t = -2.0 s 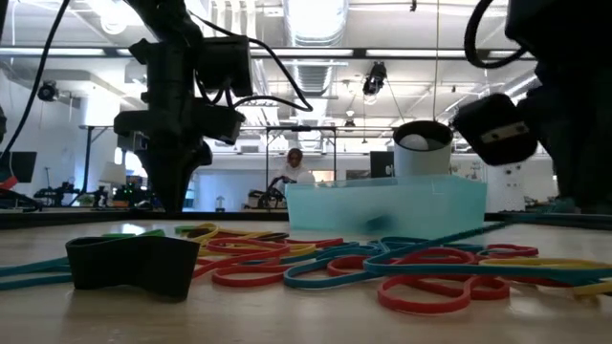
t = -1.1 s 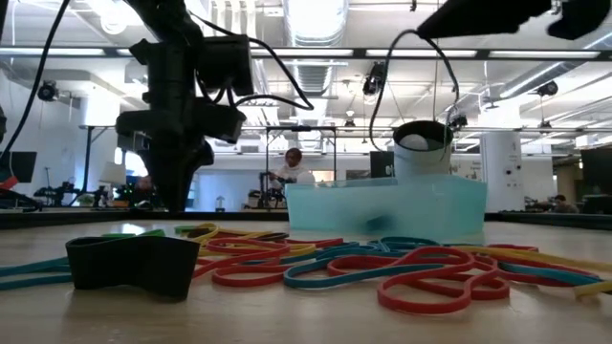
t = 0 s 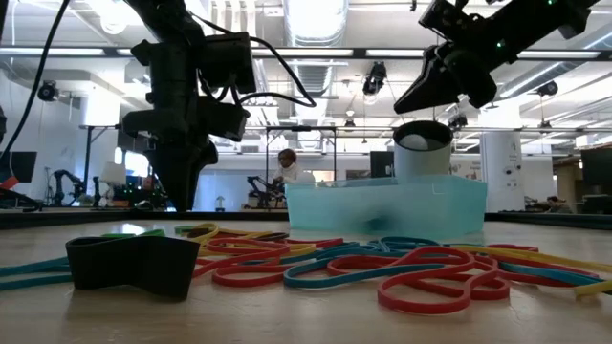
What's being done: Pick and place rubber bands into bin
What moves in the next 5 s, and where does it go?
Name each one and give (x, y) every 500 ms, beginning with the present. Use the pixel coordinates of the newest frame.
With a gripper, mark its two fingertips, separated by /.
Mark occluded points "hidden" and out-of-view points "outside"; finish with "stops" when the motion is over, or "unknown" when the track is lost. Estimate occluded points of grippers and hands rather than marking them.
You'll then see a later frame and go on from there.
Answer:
blue rubber band: (397, 180) (394, 218) stops
green rubber band: (194, 230) (194, 230) (194, 230) (199, 226) (203, 222) (241, 193) (309, 133) (341, 121) (350, 140) (352, 164) (354, 169)
robot's left gripper: (184, 209)/(180, 209) (187, 209)/(183, 209) (182, 225)/(178, 226) (184, 233)/(180, 235) (181, 232)/(181, 232) (241, 184)/(241, 184) (327, 104)/(327, 104) (338, 102)/(338, 102) (348, 133)/(348, 133) (357, 153)/(357, 153) (357, 154)/(357, 154)
robot's right gripper: (396, 111)/(395, 109) (412, 101)/(402, 103) (442, 105)/(429, 108) (446, 104)/(434, 107) (456, 104)/(443, 107) (456, 104)/(443, 107) (455, 105)/(443, 107) (456, 107)/(445, 110) (458, 111)/(447, 114) (462, 119)/(451, 122) (463, 121)/(451, 123)

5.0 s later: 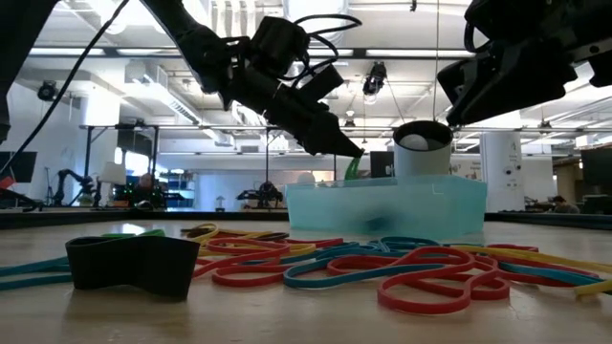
translucent teal bin: (386, 207) (386, 207) (386, 207) (386, 207) (382, 204) (357, 192) (333, 204) (335, 204) (346, 204) (358, 207) (358, 207)
blue rubber band: (394, 218) (394, 218) (394, 218) (394, 218) (386, 217) (345, 214) (316, 222) (318, 222) (330, 221) (354, 221) (354, 221)
green rubber band: (354, 169) (353, 169) (354, 170) (358, 182) (355, 209) (322, 193) (292, 218) (294, 218) (304, 220) stops
robot's left gripper: (357, 154)/(357, 154) (357, 154)/(357, 154) (356, 154)/(356, 154) (355, 154)/(357, 156) (347, 165)/(350, 168) (285, 192)/(284, 194) (295, 119)/(294, 119) (254, 158)/(246, 154) (295, 191)/(292, 193) (280, 182)/(276, 182) (166, 194)/(156, 191)
robot's right gripper: (463, 121)/(451, 123) (471, 136)/(459, 138) (472, 139)/(461, 141) (472, 138)/(460, 140) (547, 140)/(529, 148) (563, 229)/(541, 230) (525, 180)/(507, 183) (510, 172)/(495, 173) (510, 151)/(495, 153) (530, 182)/(516, 184) (518, 228)/(503, 227)

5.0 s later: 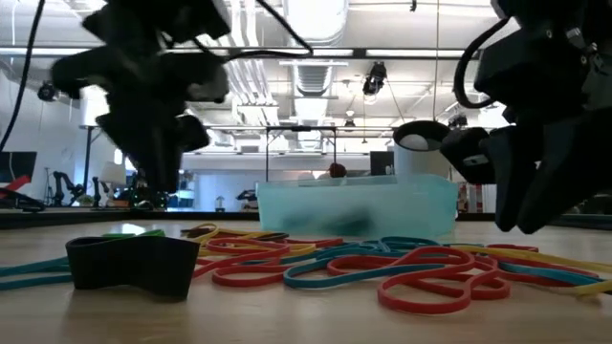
blue rubber band: (428, 246) (428, 246) (428, 246) (426, 245) (422, 216) (415, 162) (396, 101) (376, 139) (377, 179) (368, 216) (368, 216)
robot's left gripper: (166, 194)/(156, 191) (157, 203)/(145, 199) (172, 194)/(160, 189) (172, 195)/(160, 190) (173, 195)/(161, 191) (181, 190)/(169, 185) (191, 182)/(179, 177) (199, 176)/(187, 170) (199, 176)/(187, 170) (196, 179)/(184, 175) (165, 208)/(153, 205)
robot's right gripper: (518, 228)/(503, 227) (480, 224)/(468, 222) (474, 253)/(462, 250) (466, 246)/(465, 246) (455, 202)/(455, 202) (420, 86)/(420, 86) (398, 31)/(398, 31) (372, 91)/(372, 91) (373, 124)/(373, 124) (378, 133)/(376, 130) (413, 126)/(400, 129)

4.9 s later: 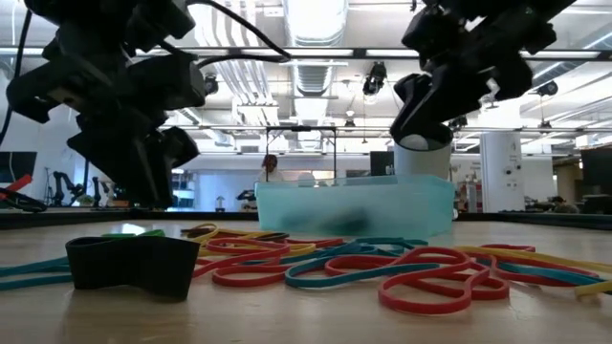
green rubber band: (134, 236) (134, 236) (134, 236) (136, 236) (211, 191) (283, 123) (300, 130) (319, 154) (326, 162) (334, 169) (335, 183)
robot's left gripper: (164, 208)/(152, 205) (164, 232)/(153, 233) (158, 246)/(149, 248) (159, 243)/(159, 243) (226, 177)/(226, 177) (294, 108)/(294, 108) (304, 116)/(304, 116) (327, 141)/(327, 141) (328, 149)/(329, 151) (325, 152)/(329, 156) (326, 152)/(329, 156)
robot's right gripper: (404, 131)/(394, 133) (458, 97)/(437, 103) (491, 68)/(469, 75) (488, 69)/(471, 75) (491, 75)/(474, 80) (506, 98)/(489, 104) (519, 98)/(501, 103) (519, 100)/(501, 106) (524, 122)/(507, 127) (525, 125)/(509, 129) (525, 127)/(510, 131)

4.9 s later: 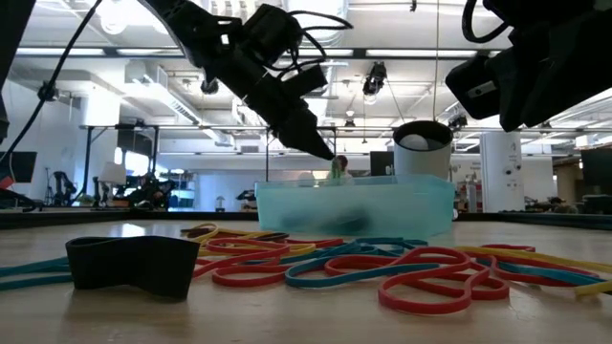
green rubber band: (336, 178) (332, 206) (330, 218) stops
blue rubber band: (365, 247) (365, 247) (365, 247) (365, 247) (365, 247) (365, 247) (365, 247) (363, 231) (369, 165) (397, 160) (433, 212)
blue rubber band: (359, 269) (359, 269) (359, 269) (359, 269) (359, 269) (359, 269) (359, 269) (360, 257) (366, 224) (376, 221) (387, 242)
robot's left gripper: (325, 153)/(328, 157) (305, 161)/(306, 165) (254, 118)/(247, 113) (146, 98)/(111, 86) (153, 89)/(122, 76) (204, 94)/(187, 92) stops
robot's right gripper: (524, 124)/(509, 128) (526, 129)/(511, 133) (496, 109)/(476, 113) (451, 177)/(436, 175) (402, 215)/(390, 211) (395, 233)/(385, 228) (391, 247)/(385, 244) (383, 220)/(383, 220) (382, 115)/(382, 115) (453, 194)/(453, 194) (456, 207)/(456, 207)

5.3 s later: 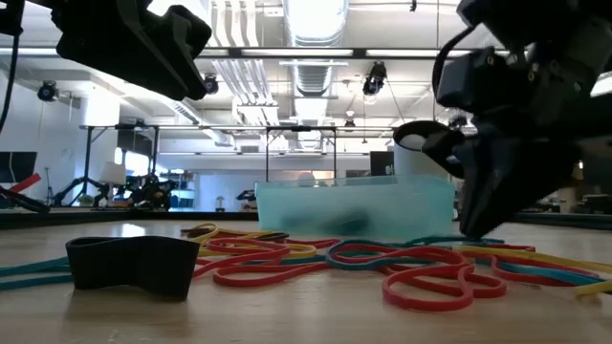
blue rubber band: (455, 243) (458, 243) (462, 242) (463, 241) (467, 236) (466, 240) (468, 243) stops
blue rubber band: (394, 254) (397, 253) (401, 252) (400, 251) (399, 247) (400, 250) (407, 252) stops
robot's right gripper: (471, 237)/(468, 236) (466, 231)/(452, 228) (486, 248)/(472, 245) (482, 246)/(476, 245) (471, 232)/(469, 232) (477, 235)/(463, 232) (495, 248)/(486, 246) (494, 239)/(480, 236) (499, 230)/(488, 228) (492, 241)/(481, 238) (491, 240)/(482, 238)

